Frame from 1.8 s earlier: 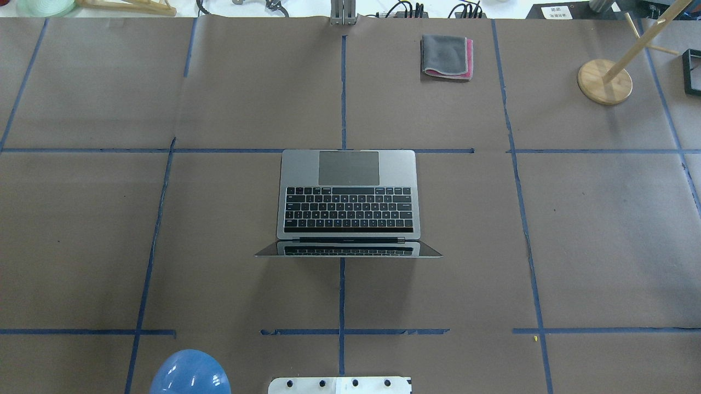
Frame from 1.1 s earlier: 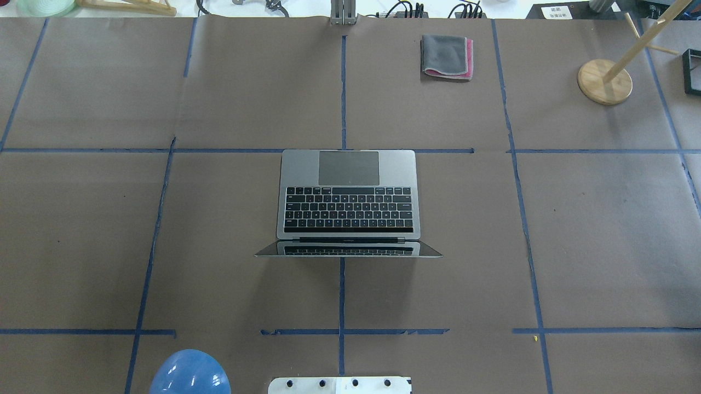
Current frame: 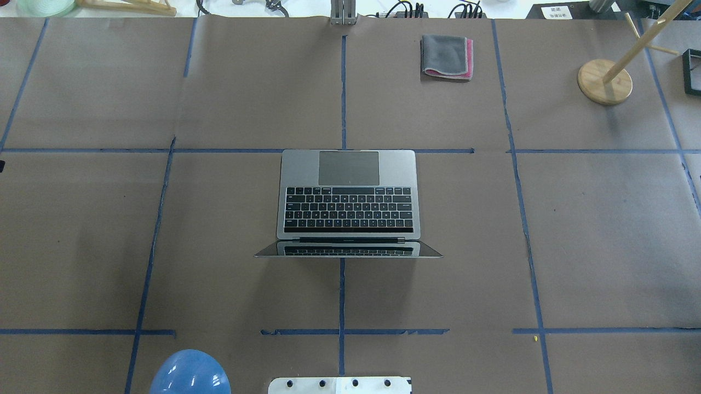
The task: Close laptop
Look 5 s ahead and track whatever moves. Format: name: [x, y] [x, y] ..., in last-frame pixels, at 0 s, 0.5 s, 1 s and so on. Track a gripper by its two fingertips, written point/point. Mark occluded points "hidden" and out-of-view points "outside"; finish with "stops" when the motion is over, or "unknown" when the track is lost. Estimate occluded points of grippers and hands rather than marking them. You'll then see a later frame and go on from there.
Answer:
robot's left gripper: outside [16, 183]/[49, 188] [62, 208]/[89, 209] [91, 227]/[117, 227] [119, 238]/[146, 237] [156, 254]/[183, 254] [196, 275]/[218, 276] [231, 280]/[232, 280] [252, 291]/[252, 291] [259, 283]/[259, 283] [263, 278]/[263, 278]
robot's right gripper: [686, 184]/outside [634, 203]/[666, 206] [594, 231]/[618, 232] [576, 249]/[594, 249] [542, 257]/[562, 258] [499, 289]/[520, 286] [461, 310]/[479, 305] [446, 305]/[452, 303] [425, 300]/[427, 300] [423, 294]/[423, 294] [414, 288]/[414, 288]

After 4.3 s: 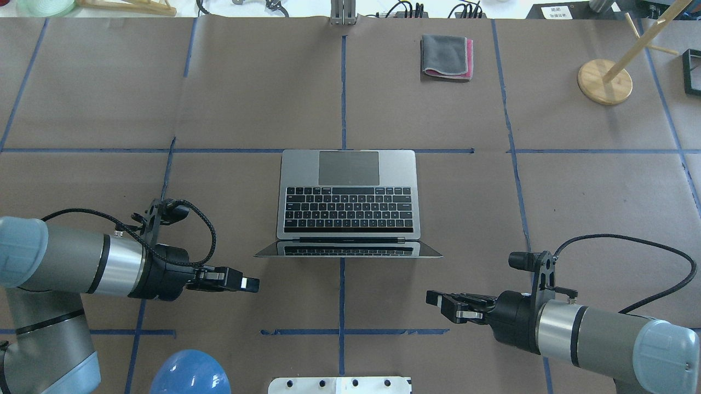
robot's left gripper: [257, 287]/[257, 287] [262, 280]/[262, 280] [264, 277]/[264, 277] [266, 267]/[266, 267] [266, 261]/[266, 260] [269, 257]/[270, 257] [269, 256]/[269, 256] [268, 253]/[268, 253] [267, 249]/[267, 249] [279, 235]/[279, 235] [287, 212]/[288, 212]
robot's right gripper: [425, 297]/[425, 297] [418, 292]/[418, 292] [414, 281]/[414, 281] [419, 266]/[419, 266] [422, 257]/[423, 257] [422, 246]/[422, 246] [422, 233]/[422, 233] [418, 215]/[418, 215] [419, 201]/[420, 201] [413, 191]/[413, 191] [413, 191]/[414, 191]

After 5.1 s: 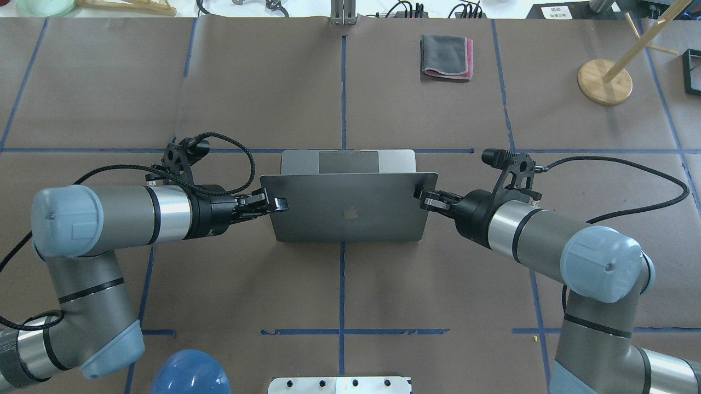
robot's left gripper: [285, 205]/[285, 205] [273, 187]/[274, 187] [281, 182]/[281, 182] [285, 173]/[285, 173] [282, 164]/[282, 164] [280, 159]/[280, 159] [281, 160]/[281, 160] [263, 172]/[282, 164] [205, 185]/[248, 179] [101, 187]/[149, 193] outside
robot's right gripper: [413, 192]/[414, 192] [413, 191]/[413, 191] [404, 178]/[404, 178] [400, 162]/[401, 162] [388, 153]/[388, 153] [388, 153]/[388, 153] [387, 155]/[388, 155] [388, 152]/[412, 160] [428, 154]/[467, 161] [521, 156]/[563, 152] [646, 166]/[685, 153]

